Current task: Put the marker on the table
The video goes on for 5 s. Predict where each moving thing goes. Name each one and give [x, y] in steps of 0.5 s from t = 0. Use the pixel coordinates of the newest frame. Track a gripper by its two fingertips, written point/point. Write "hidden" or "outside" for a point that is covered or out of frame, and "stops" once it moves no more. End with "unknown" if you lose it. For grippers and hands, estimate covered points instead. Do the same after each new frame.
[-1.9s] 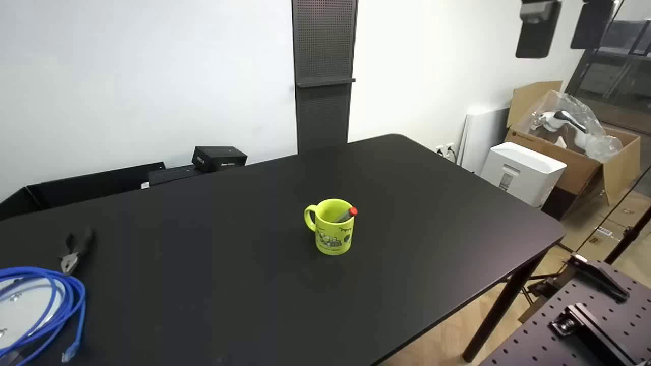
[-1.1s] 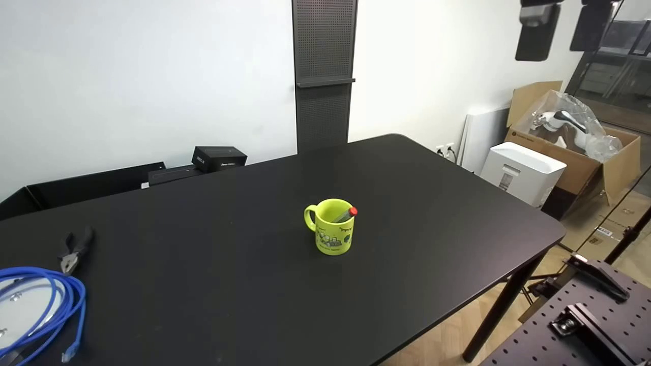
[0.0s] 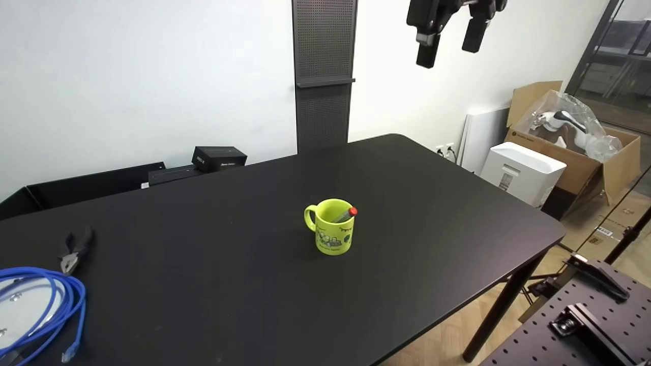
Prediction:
gripper: [467, 49]/[425, 63] [454, 46]/[414, 62] [405, 99]/[380, 117] [376, 142]/[358, 163] [369, 173]/[354, 196] [368, 186]/[356, 212] [366, 199]/[355, 228] [363, 212]/[356, 231] [363, 222]/[362, 226] [374, 224]/[374, 225] [389, 196]/[382, 208]

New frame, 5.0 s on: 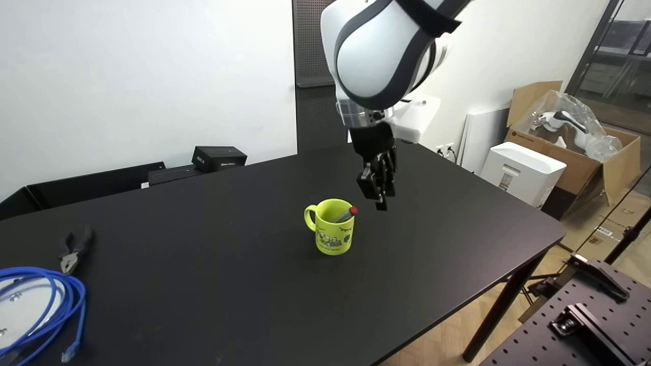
grey marker with red cap: [339, 224] [339, 224] [339, 224] [339, 224] [339, 224] [341, 226] [342, 228] [341, 218] [338, 180] [345, 161] [350, 167]
gripper: [389, 196]/[382, 208] [382, 168]/[369, 193] [377, 171]/[365, 196] [374, 176]/[362, 201] [359, 186]/[350, 212] [350, 203]/[343, 220] [355, 218]/[352, 225] [357, 212]/[354, 218] [353, 168]/[350, 175] [362, 148]/[358, 154] [369, 157]/[365, 163]

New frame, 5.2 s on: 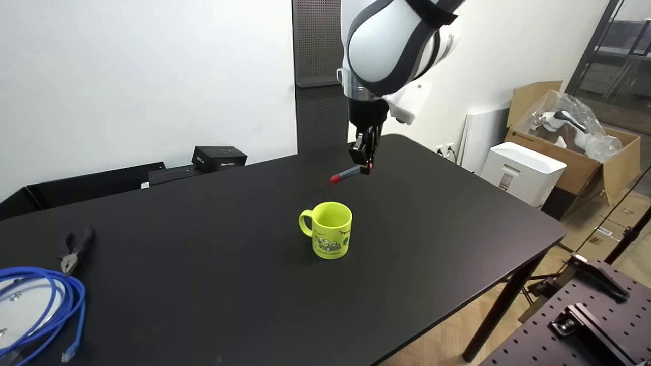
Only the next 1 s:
grey marker with red cap: [351, 173] [340, 185] [341, 198]
gripper: [368, 166]/[365, 172] [358, 181]/[356, 185] [352, 181]/[347, 192]

